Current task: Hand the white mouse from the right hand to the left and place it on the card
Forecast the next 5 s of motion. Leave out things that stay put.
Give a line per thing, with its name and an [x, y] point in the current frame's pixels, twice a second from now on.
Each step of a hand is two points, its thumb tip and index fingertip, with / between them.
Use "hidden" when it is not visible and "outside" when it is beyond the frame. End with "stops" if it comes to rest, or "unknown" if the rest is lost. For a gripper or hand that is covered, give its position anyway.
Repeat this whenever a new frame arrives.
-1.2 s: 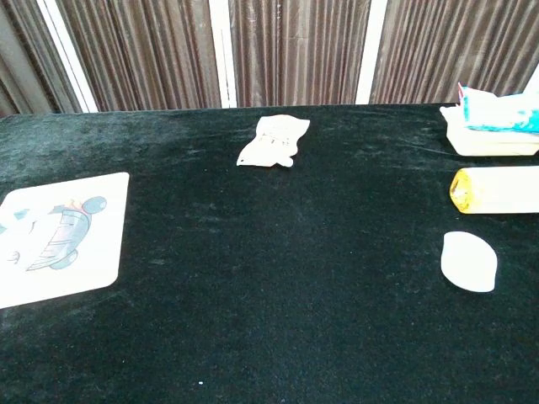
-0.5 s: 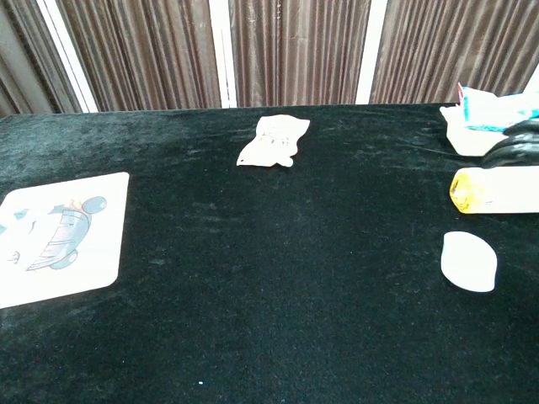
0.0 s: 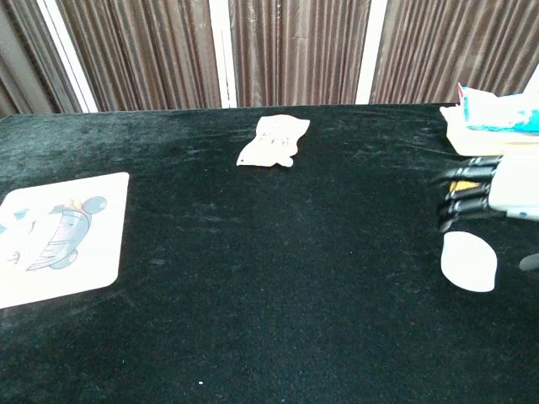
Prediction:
white computer mouse: [469, 262] [470, 262] [456, 259] [367, 235] [274, 276] [247, 281] [245, 280] [245, 280] [245, 280] [234, 268] [147, 208]
left robot hand: outside outside outside outside outside outside outside [87, 243]/[195, 172] [208, 287]/[308, 244] [210, 281]/[261, 264] [128, 227]/[177, 204]
right robot hand: [521, 266]/[442, 230] [504, 280]/[431, 253] [483, 276]/[430, 252] [396, 249]/[344, 234] [301, 280]/[247, 280] [307, 254]/[199, 254] outside outside outside outside outside

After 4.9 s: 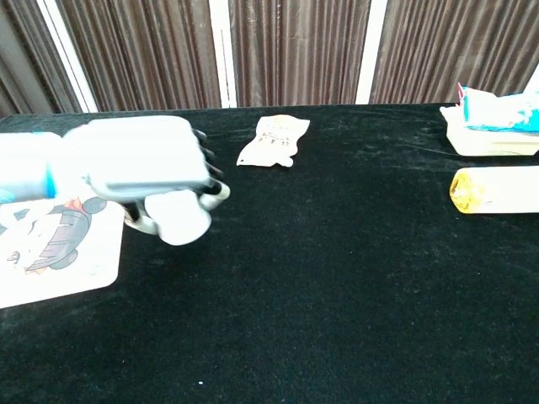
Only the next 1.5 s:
white computer mouse: [175, 210] [35, 200] [26, 232] [33, 243]
left robot hand: [156, 229]/[205, 205] [15, 221]/[64, 200] [3, 251]/[60, 230] [3, 252]/[94, 219]

